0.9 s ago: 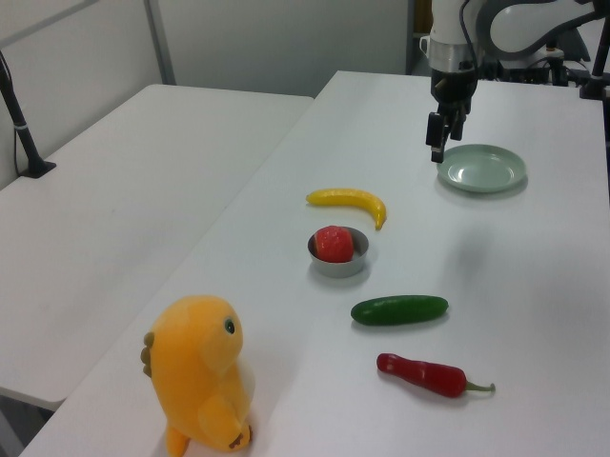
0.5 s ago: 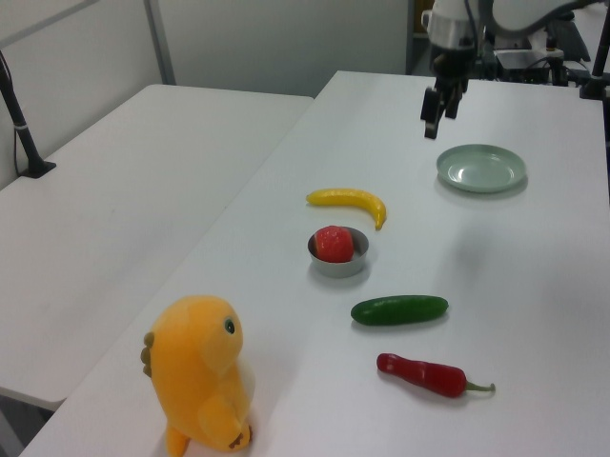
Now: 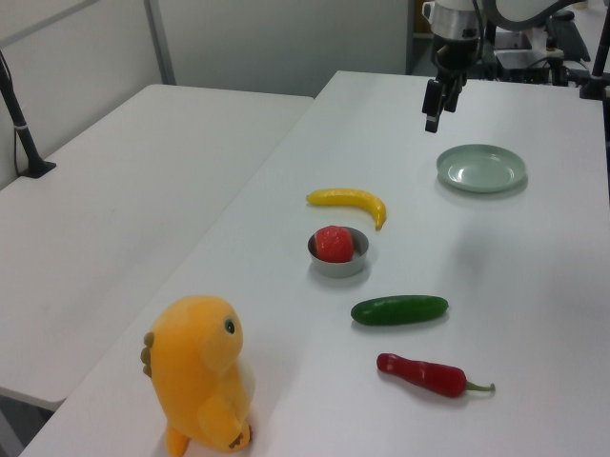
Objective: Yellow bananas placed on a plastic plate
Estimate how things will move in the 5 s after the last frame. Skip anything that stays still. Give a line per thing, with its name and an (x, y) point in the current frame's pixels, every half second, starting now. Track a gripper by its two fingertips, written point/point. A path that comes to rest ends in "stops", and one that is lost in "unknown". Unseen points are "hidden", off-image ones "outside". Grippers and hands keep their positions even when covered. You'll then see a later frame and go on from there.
yellow banana: (352, 201) (352, 201) (352, 201) (352, 201) (352, 201) (352, 201) (352, 195) (358, 143) (419, 141) (464, 143) (470, 169)
gripper: (449, 114)/(432, 132) (445, 124)/(430, 144) (440, 140)/(427, 162) (419, 149)/(403, 169) (389, 170)/(367, 190) (381, 187)/(360, 209) (373, 195)/(366, 203) (382, 146)/(374, 152) (440, 139)/(436, 147) (484, 138)/(482, 146) (489, 136)/(484, 154)

